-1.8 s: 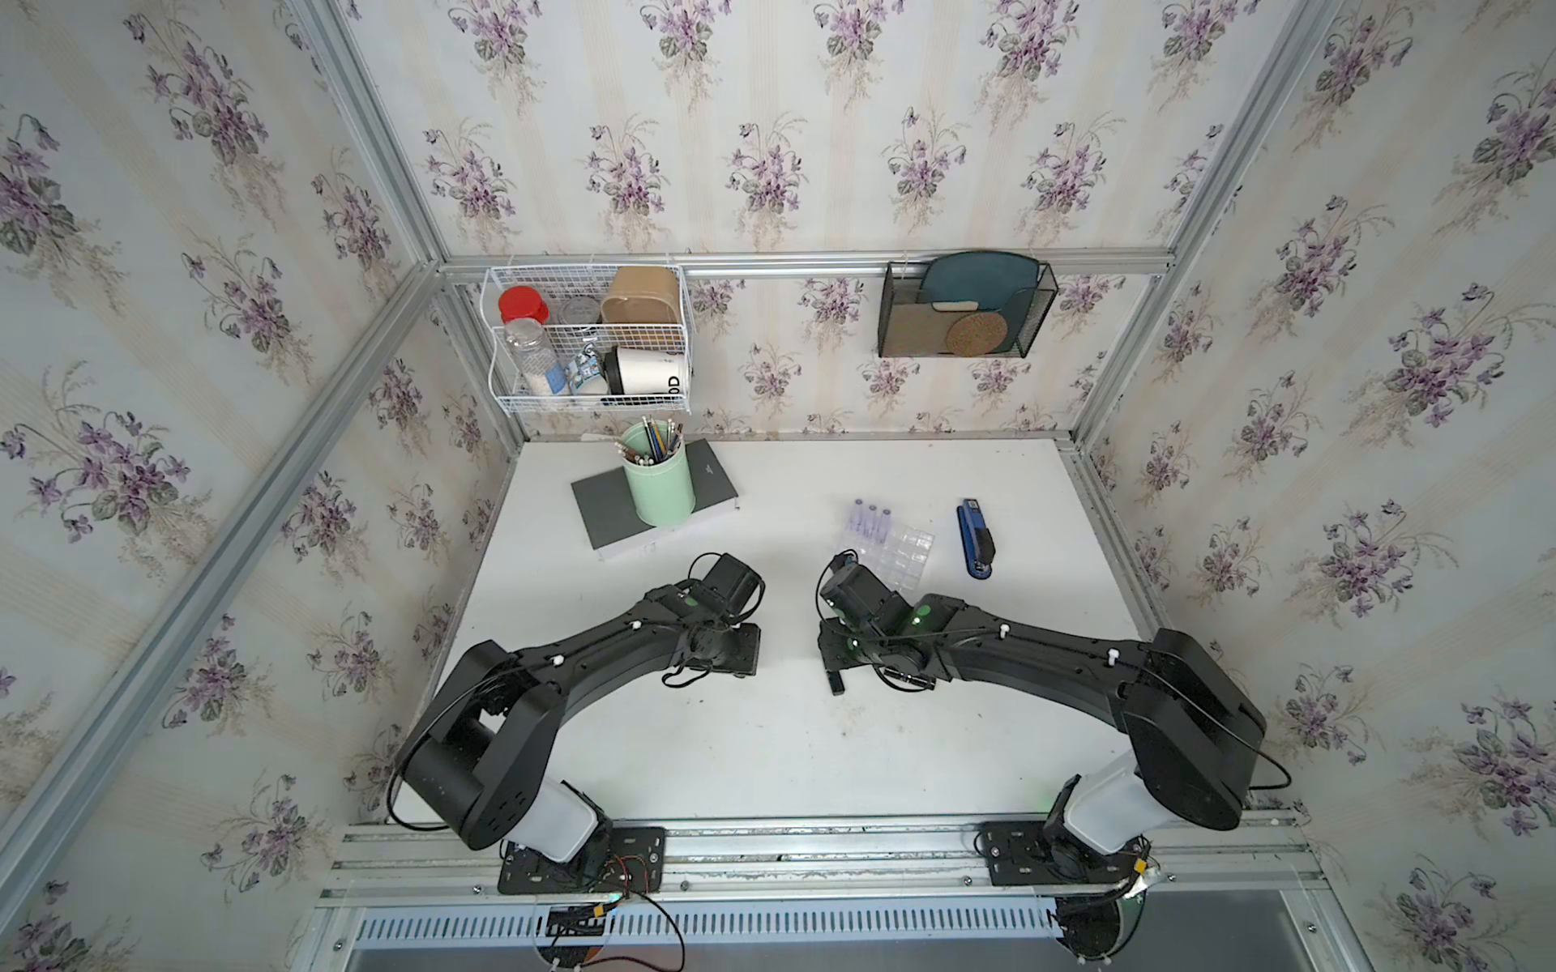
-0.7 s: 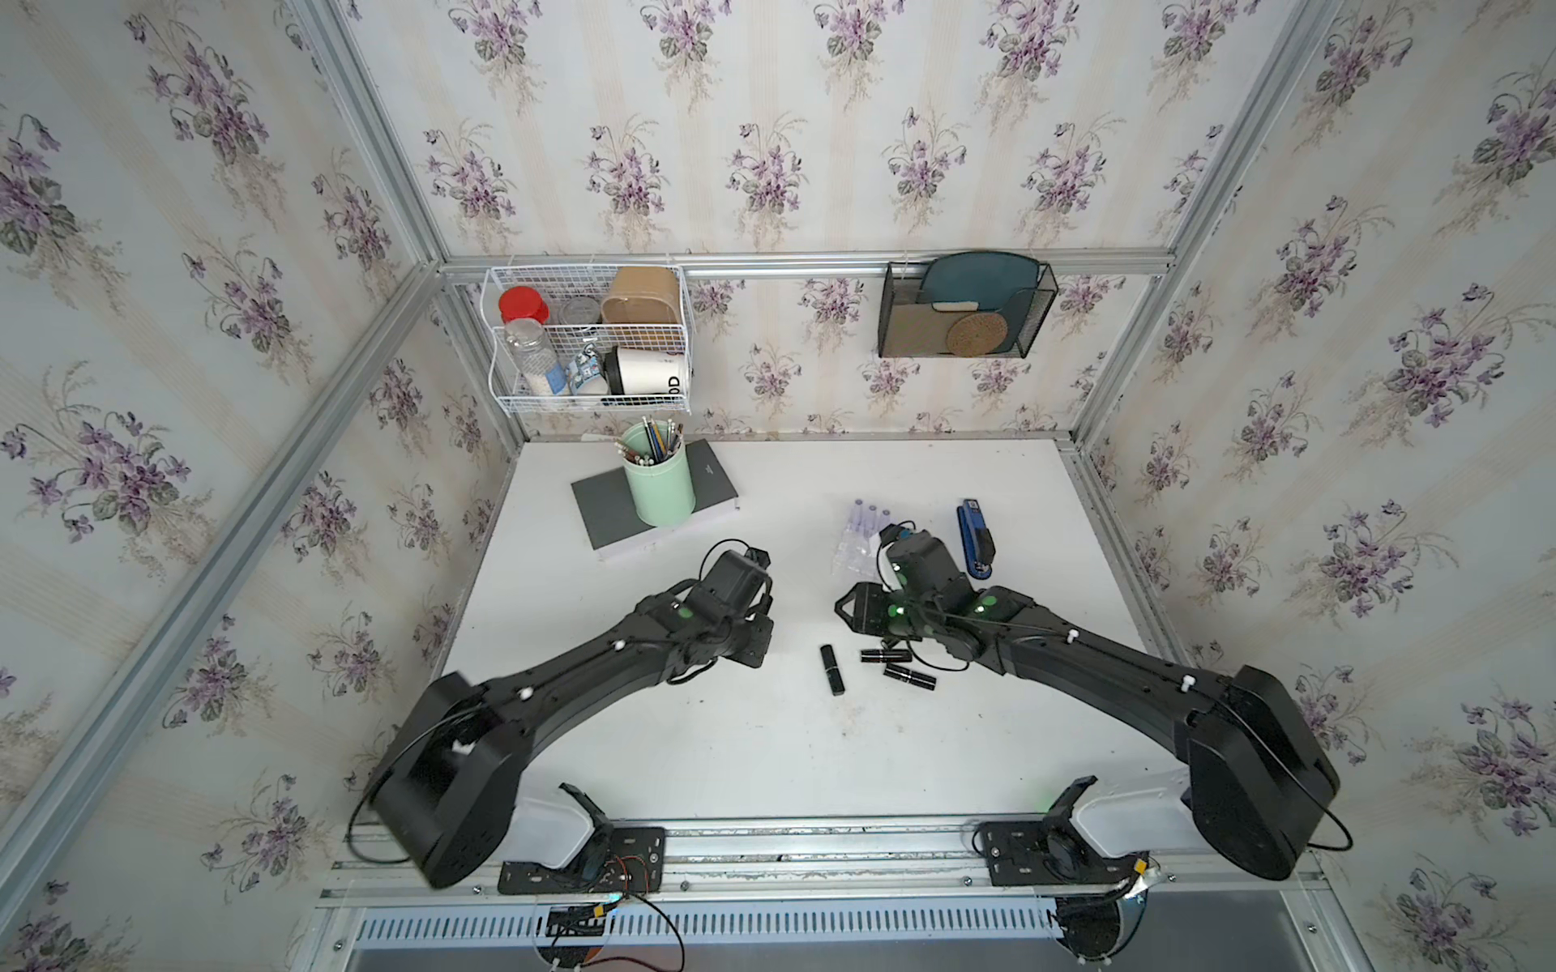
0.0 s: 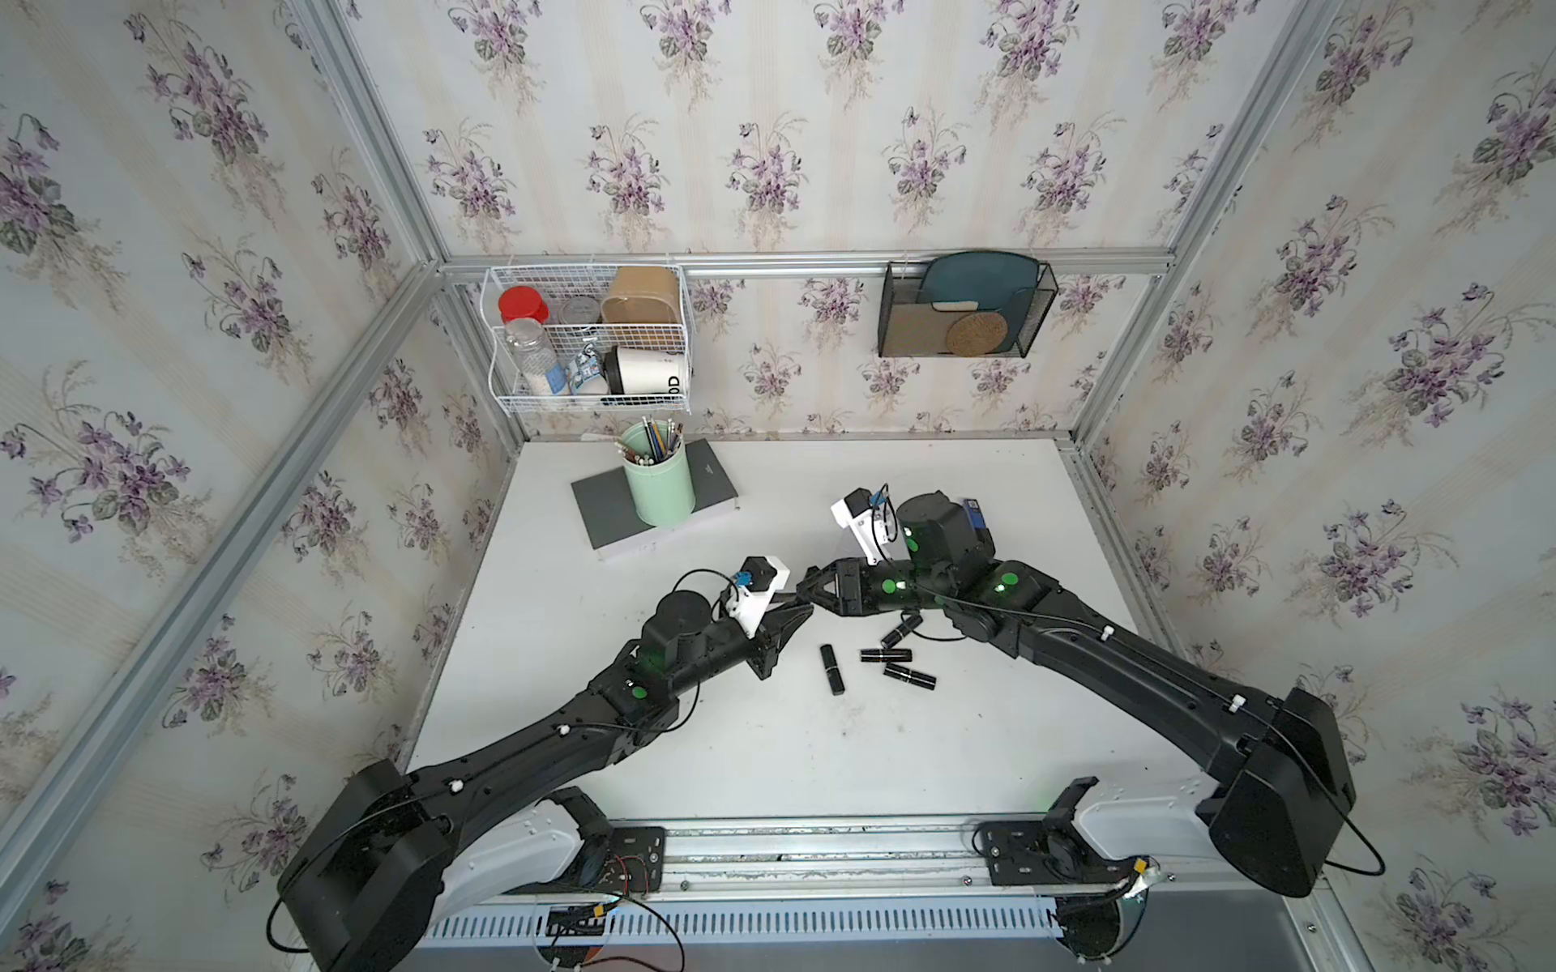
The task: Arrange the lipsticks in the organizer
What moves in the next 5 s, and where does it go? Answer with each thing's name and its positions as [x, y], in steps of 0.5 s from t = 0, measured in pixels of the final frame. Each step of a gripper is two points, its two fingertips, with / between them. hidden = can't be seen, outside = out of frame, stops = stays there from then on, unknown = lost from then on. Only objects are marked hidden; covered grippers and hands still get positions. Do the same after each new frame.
black lipstick: [805, 590] [810, 588] [834, 581] [878, 532] [903, 511] [902, 519] stops
robot's left gripper: [803, 600]/[811, 609] [808, 600]/[817, 609] [772, 573]/[804, 598] [755, 578]/[788, 599] [752, 584]/[784, 596] [747, 589]/[780, 601] [746, 592]/[778, 603] [746, 592]/[778, 602] [771, 608]/[802, 621] [710, 626]/[738, 624] [703, 640]/[730, 636]
robot's right gripper: [798, 590]/[812, 589] [798, 579]/[811, 579] [826, 563]/[837, 561] [838, 559]/[850, 550] [916, 492]/[927, 494] [899, 506]/[910, 509] [901, 508]/[913, 511] [896, 502]/[916, 507] [932, 521]/[948, 529] [828, 642]/[853, 638] [815, 654]/[834, 648]

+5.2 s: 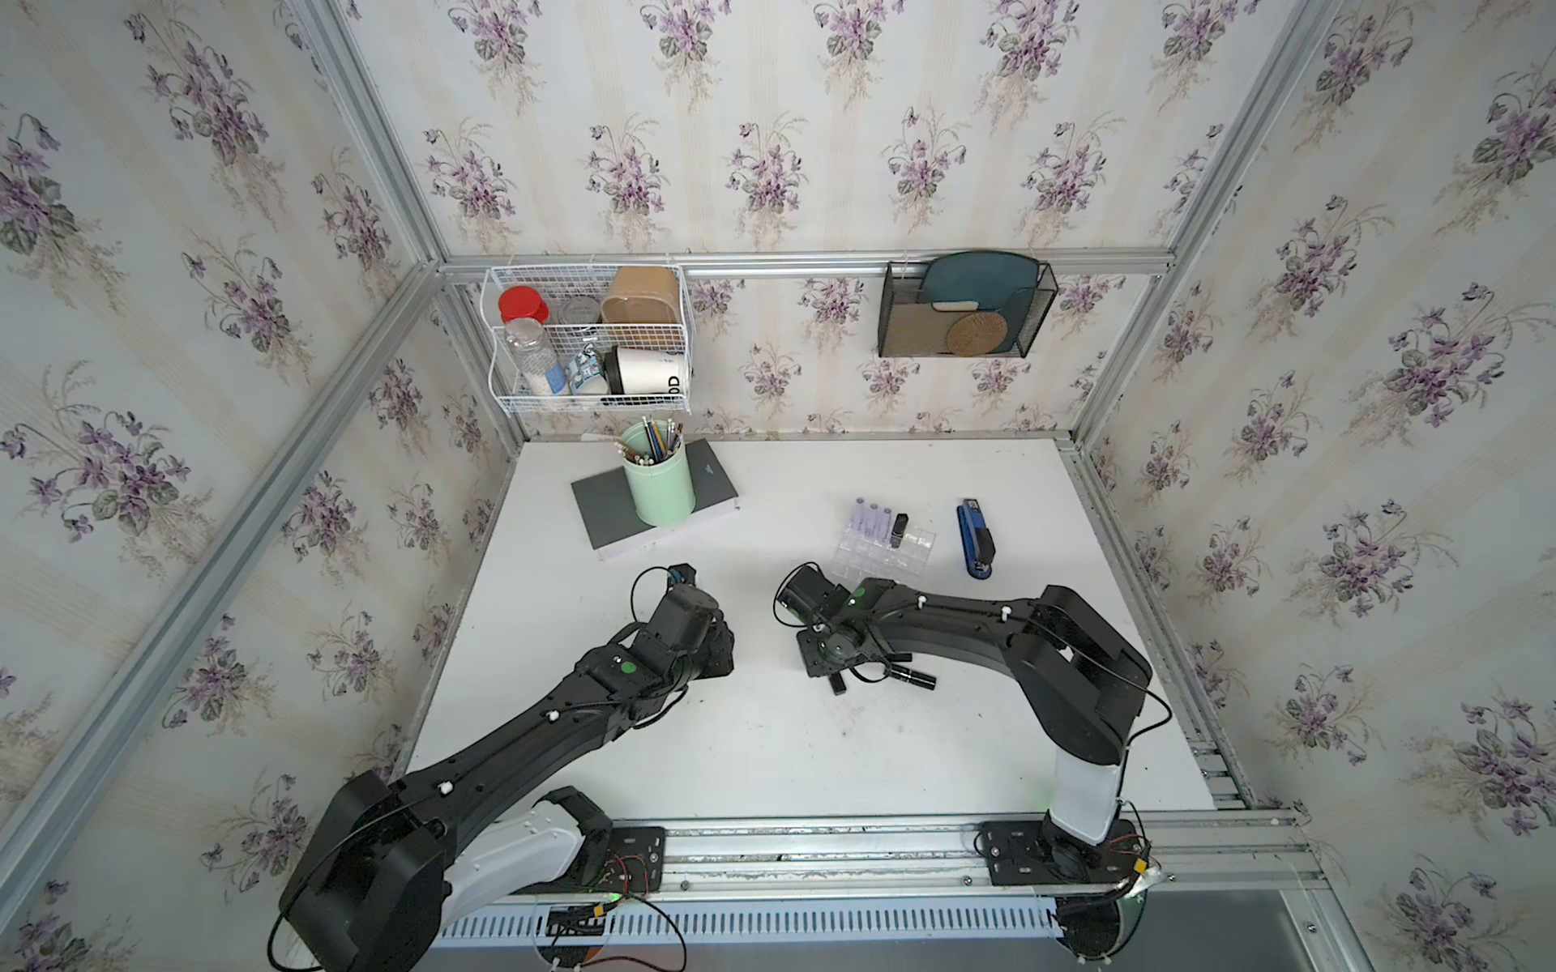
black lipstick: [832, 668] [809, 651] [790, 604] [790, 598] [778, 590] [783, 590] [781, 590] [785, 584] [809, 564] [846, 559] [921, 511]
robot's left gripper: [704, 641]/[731, 638] [708, 632]/[743, 630] [788, 638]/[800, 641] [803, 617]/[807, 618] [784, 600]/[793, 606] [792, 603]/[801, 611] [789, 603]/[798, 610] [789, 598]/[798, 604] [744, 581]/[776, 596] [714, 586]/[746, 596] [705, 584]/[737, 591]
robot's right gripper: [817, 658]/[834, 653] [787, 629]/[798, 626] [781, 584]/[784, 582] [782, 580]/[784, 579] [795, 564]/[811, 563] [777, 580]/[791, 576] [774, 574]/[789, 572] [775, 584]/[786, 583] [802, 561]/[812, 556] [815, 561]/[826, 552] [919, 504]/[931, 505]

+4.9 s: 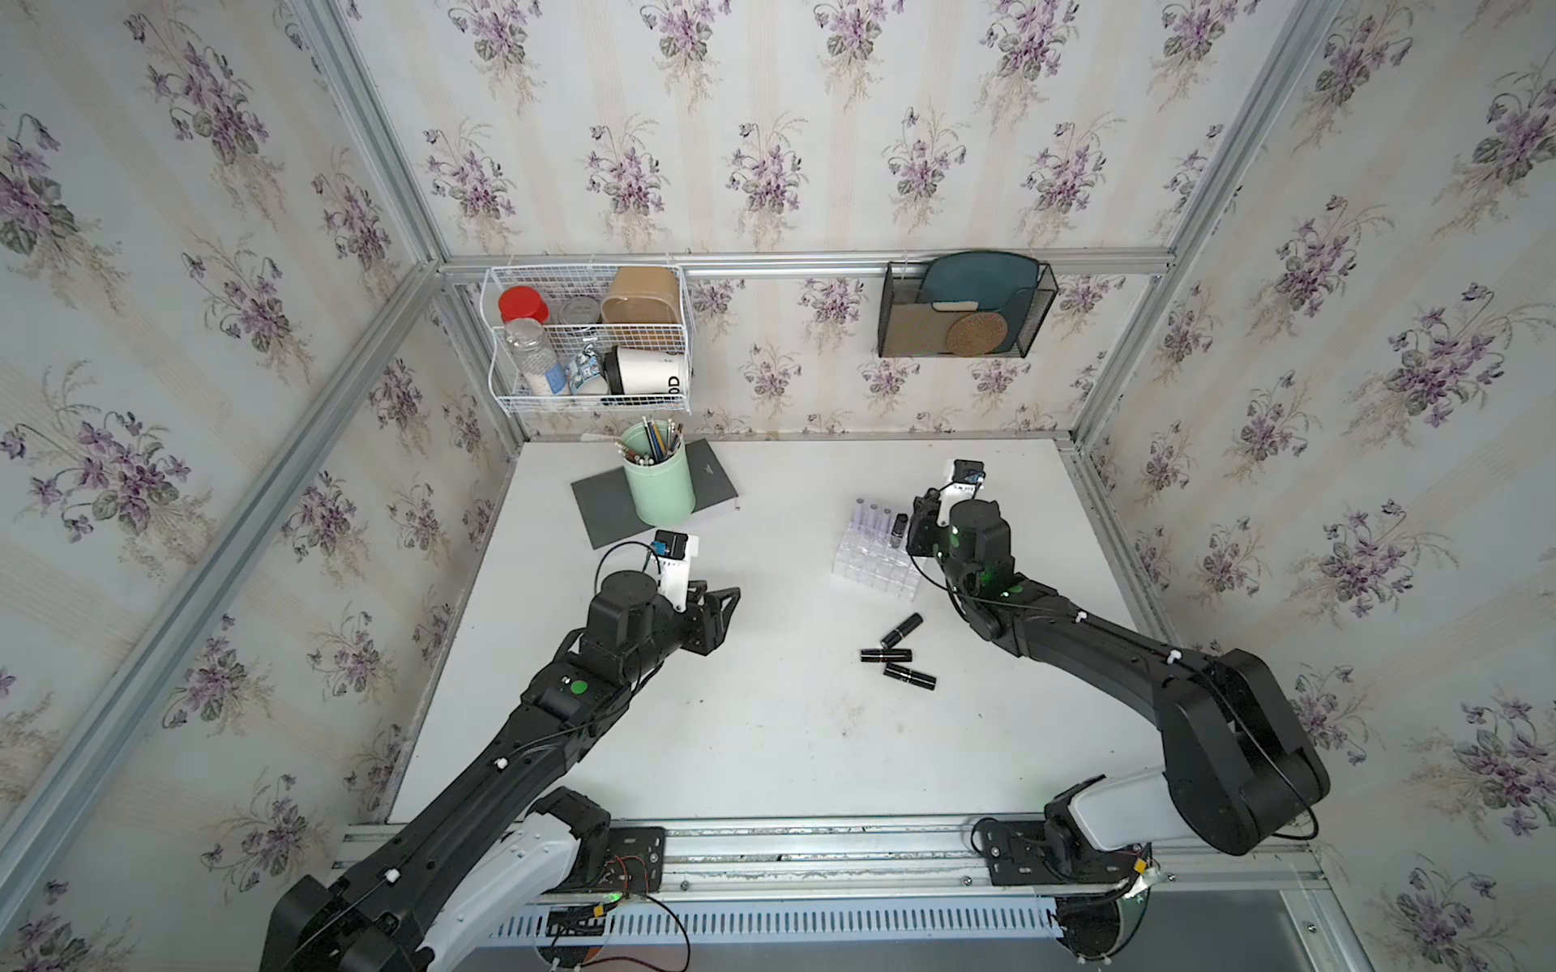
black lipstick: [926, 510] [885, 525] [856, 553] [848, 558] [841, 561] [837, 558] [828, 557] [815, 568] [791, 590] stops
robot's left gripper: [707, 585]/[738, 592] [725, 587]/[754, 595] [775, 593]/[803, 606] [815, 573]/[844, 588] [830, 559]/[842, 564] [833, 556]/[849, 563] [826, 557]/[835, 560] [792, 548]/[802, 552] [777, 581]/[787, 586] [775, 605]/[784, 610] [779, 605]/[788, 611]
robot's right gripper: [917, 500]/[929, 501] [875, 512]/[883, 515] [862, 543]/[860, 553] [851, 552]/[847, 562] [843, 553]/[838, 564] [842, 546]/[838, 557] [831, 543]/[826, 554] [855, 548]/[847, 569] [800, 604]/[815, 590] [786, 620]/[800, 596] [775, 618]/[781, 607]

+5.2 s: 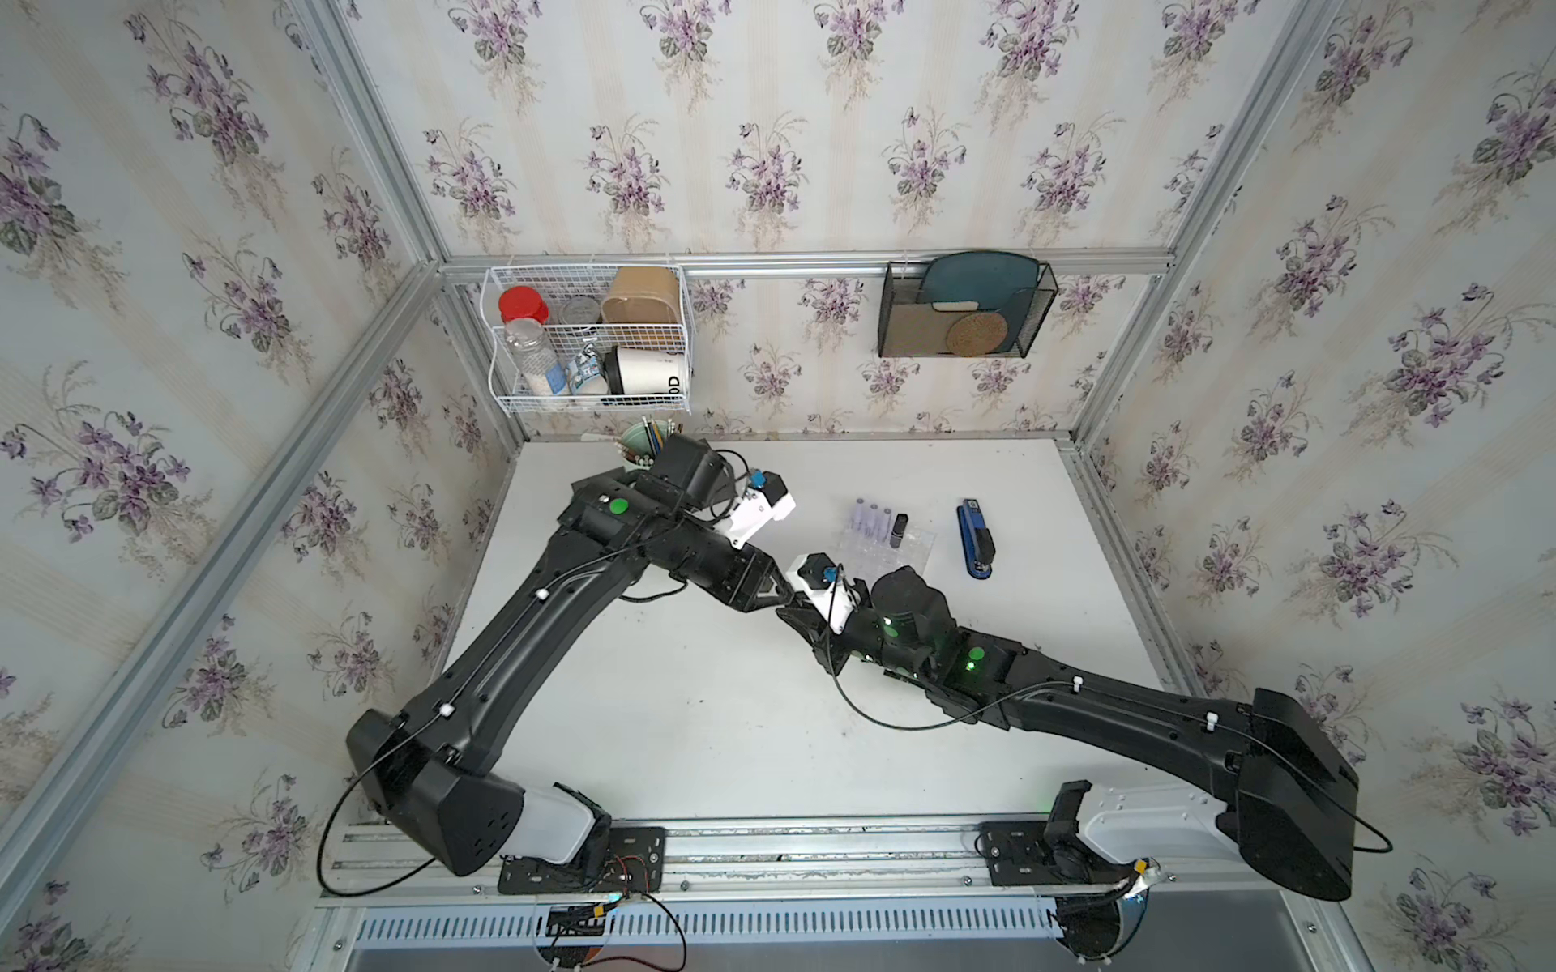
black lipstick: [788, 600] [834, 562] [827, 556] [829, 560] [829, 566] [827, 571] [895, 538] [934, 521] [926, 521] [916, 524] [912, 529]
robot's left gripper: [770, 584]/[789, 595] [773, 618]/[800, 630] [809, 577]/[829, 592] [823, 583]/[831, 589] [820, 588]/[827, 593] [820, 590]/[827, 596] [792, 565]/[826, 586] [725, 570]/[764, 574] stops
robot's right gripper: [779, 611]/[787, 599] [822, 560]/[828, 563] [813, 554]/[817, 559] [811, 561]/[815, 565] [832, 543]/[842, 555] [829, 547]/[836, 556] [884, 520]/[889, 526] [939, 504]/[950, 507] [922, 502]/[933, 504] stops

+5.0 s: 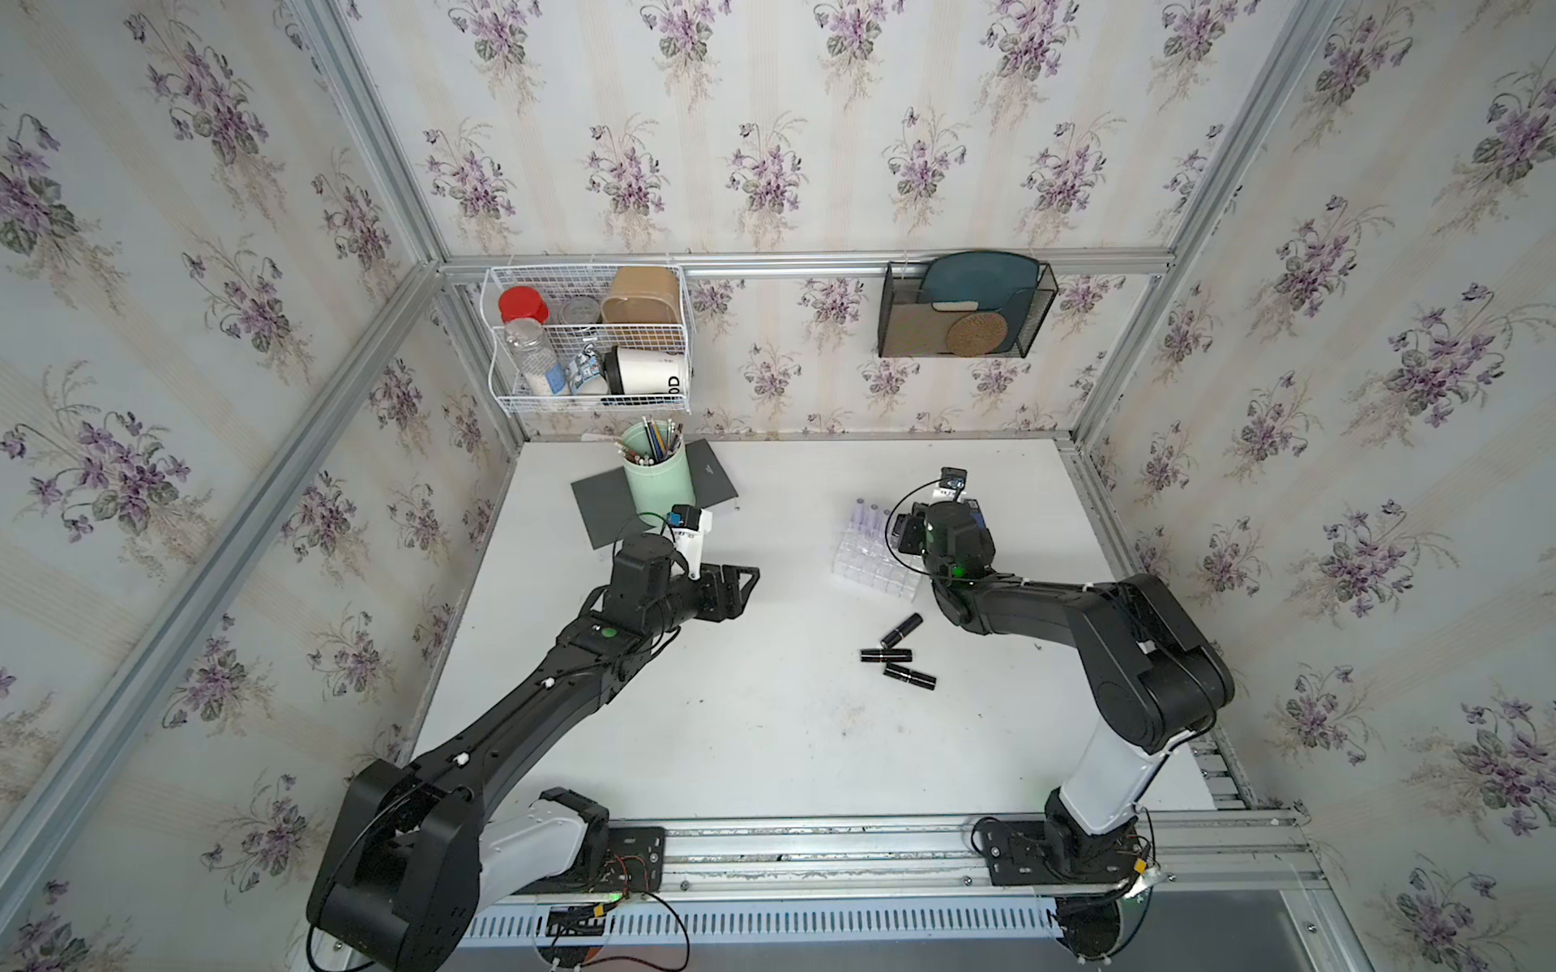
black lipstick: [909, 676] [909, 676] [909, 676] [909, 676] [906, 679] [895, 693] [891, 690] [840, 645] [801, 609] [799, 601] [794, 599]
robot's left gripper: [721, 569]/[757, 573] [713, 565]/[755, 568] [769, 579]/[806, 586] [797, 626]/[829, 632] [796, 627]/[827, 633] [795, 627]/[826, 633] [786, 625]/[818, 632] [779, 664]/[812, 674] [805, 644]/[822, 651] [809, 622]/[815, 625] [806, 621]/[814, 626]
robot's right gripper: [914, 506]/[927, 508] [918, 499]/[940, 503] [929, 589]/[950, 595] [905, 666]/[930, 672] [898, 670]/[923, 672] [889, 685]/[911, 682] [883, 691]/[897, 688] [820, 643]/[829, 641] [793, 603]/[799, 603] [790, 597]/[795, 597] [791, 579]/[803, 581]

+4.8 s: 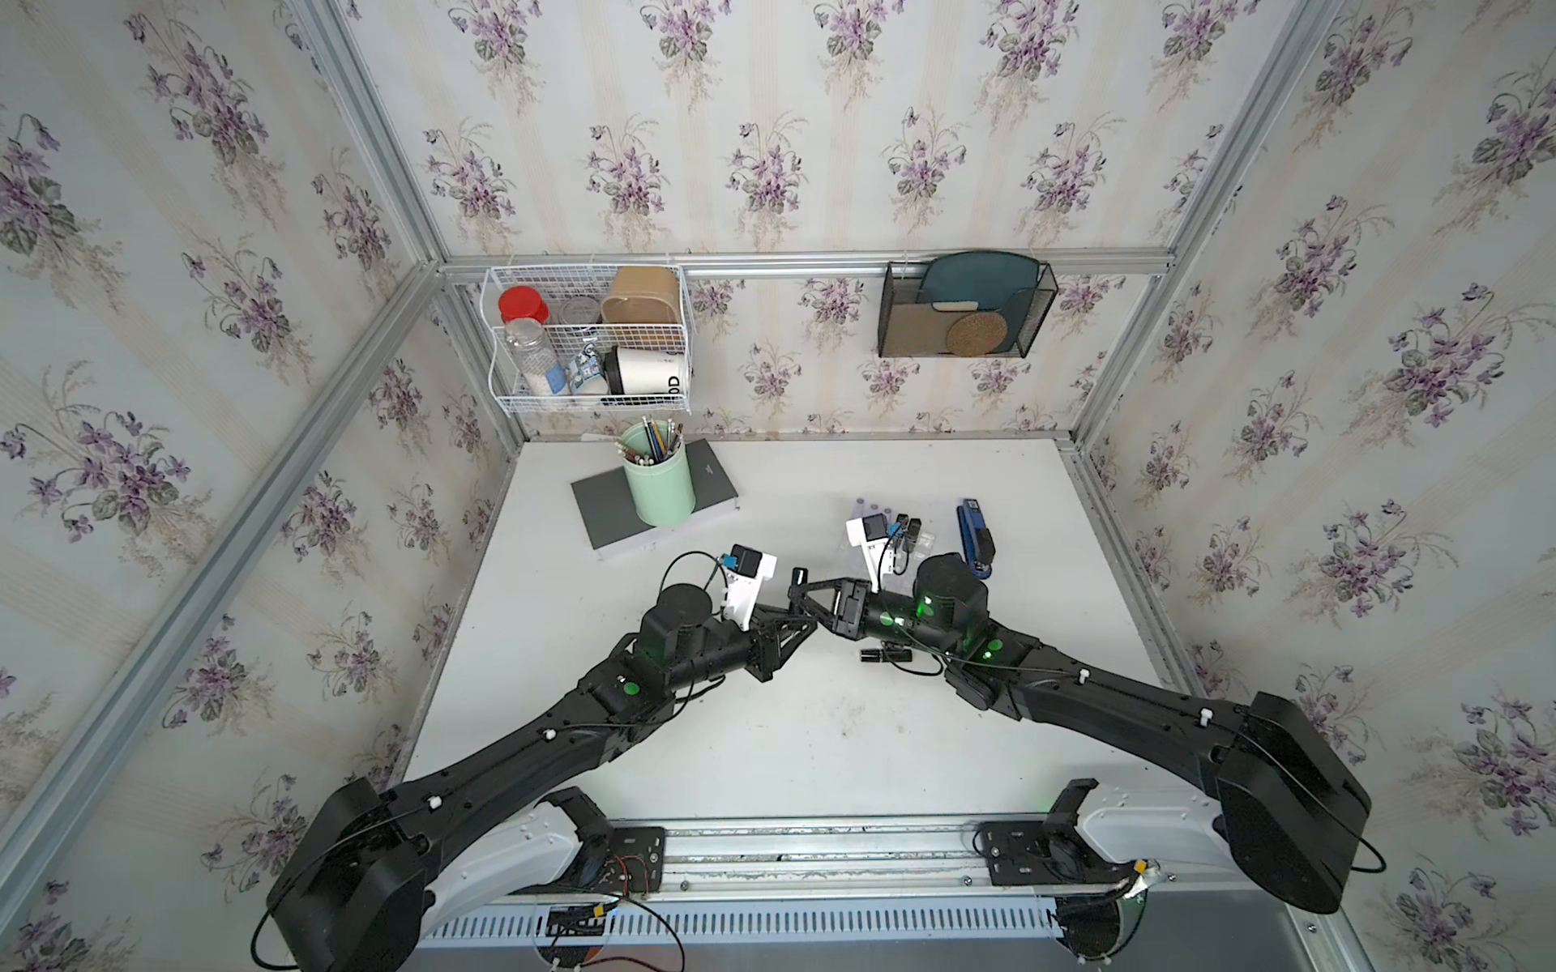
black lipstick: [797, 598] [790, 600] [790, 600] [850, 562] [903, 531] [926, 526] stops
robot's left gripper: [808, 619]/[816, 623] [795, 621]/[804, 628] [793, 618]/[802, 626] [784, 610]/[806, 628] [721, 579]/[767, 587] [696, 608]/[734, 602] stops
robot's right gripper: [788, 594]/[794, 593] [793, 565]/[809, 566] [787, 584]/[798, 585] [792, 580]/[799, 583] [920, 517]/[932, 519] [931, 505]/[943, 508] [929, 508]/[941, 510] [935, 517]/[948, 520] [930, 518]/[943, 520] [929, 519]/[942, 521] [931, 508]/[955, 514]

